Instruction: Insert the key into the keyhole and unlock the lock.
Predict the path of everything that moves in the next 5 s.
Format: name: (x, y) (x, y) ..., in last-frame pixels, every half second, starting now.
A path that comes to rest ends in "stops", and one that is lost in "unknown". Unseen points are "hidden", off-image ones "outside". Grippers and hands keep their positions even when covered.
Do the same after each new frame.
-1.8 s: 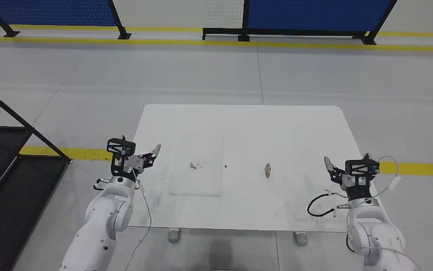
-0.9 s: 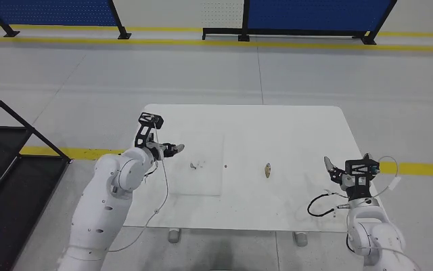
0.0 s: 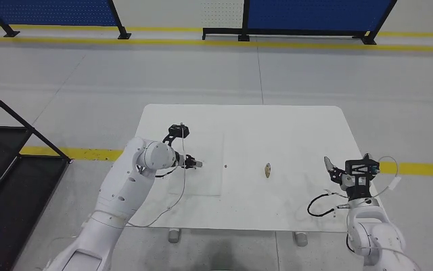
small silver key: (193, 166) (193, 166) (193, 166) (193, 166) (195, 165) (196, 164) (198, 163) (189, 167) (172, 166) stops
robot's left gripper: (187, 161) (191, 164) (191, 163) (191, 165) (191, 165) (193, 164) (196, 163) (183, 166) (166, 166) (163, 164) (163, 164)
robot's right gripper: (344, 160) (344, 160) (344, 160) (344, 160) (344, 160) (344, 160) (344, 160) (344, 160) (344, 160) (344, 160) (308, 171)

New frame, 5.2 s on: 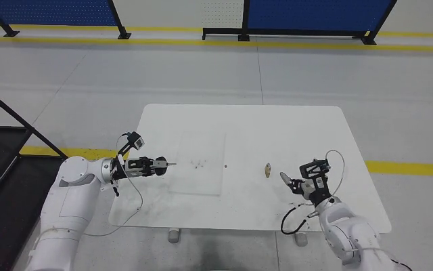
robot's right gripper: (297, 171) (284, 171) (274, 175) (267, 170) (266, 170) (265, 170) (267, 171) (265, 171) (266, 170) (267, 171) (265, 163)

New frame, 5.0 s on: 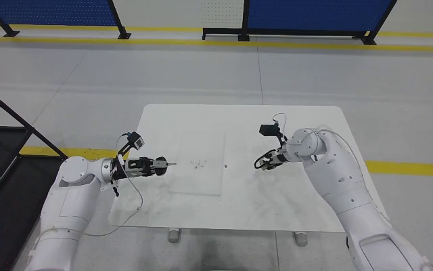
small silver key: (169, 164) (169, 164) (169, 164) (169, 164) (176, 166) (192, 170) (207, 173) (219, 175) (219, 175) (221, 173) (224, 171)
brass padlock: (266, 164) (263, 162) (261, 160) (253, 163) (244, 171) stops
robot's left gripper: (163, 164) (163, 164) (163, 164) (163, 164) (163, 164) (174, 167) (208, 173) (212, 173) (212, 173) (214, 173) (215, 171)
robot's right gripper: (265, 163) (261, 158) (260, 159) (255, 164) (243, 173) stops

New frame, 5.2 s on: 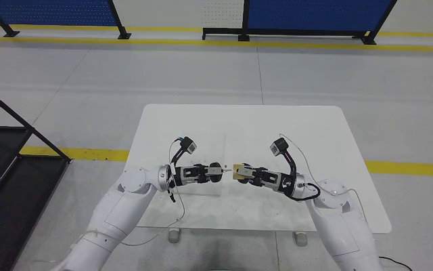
small silver key: (225, 171) (225, 171) (226, 172) (226, 173) (227, 174) (226, 173) (223, 170) (220, 168) stops
robot's left gripper: (217, 171) (218, 172) (217, 173) (219, 173) (219, 173) (219, 171) (218, 169) (217, 165) (208, 166) (208, 167) (212, 167)

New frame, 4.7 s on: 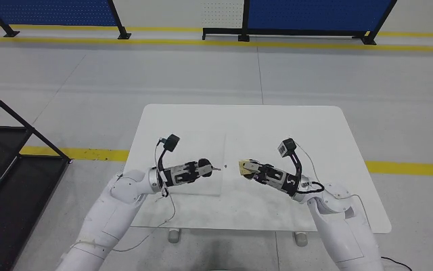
brass padlock: (248, 167) (246, 167) (246, 167) (246, 167) (246, 167) (246, 167) (246, 167) (246, 167) (246, 167) (242, 167) (239, 167)
robot's right gripper: (249, 167) (248, 167) (248, 167) (248, 167) (248, 167) (248, 167) (248, 167) (248, 167) (248, 167) (243, 167) (239, 167)

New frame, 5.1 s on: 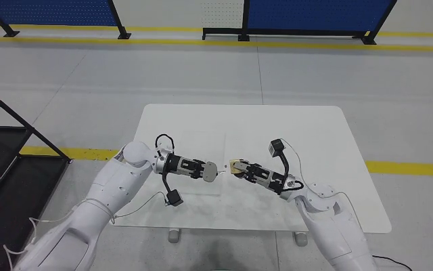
small silver key: (219, 172) (221, 171) (221, 170) (222, 170) (224, 169) (226, 168) stops
robot's left gripper: (212, 174) (214, 173) (214, 172) (215, 172) (216, 171) (218, 171) (220, 169) (219, 168) (206, 155) (205, 156) (206, 148)

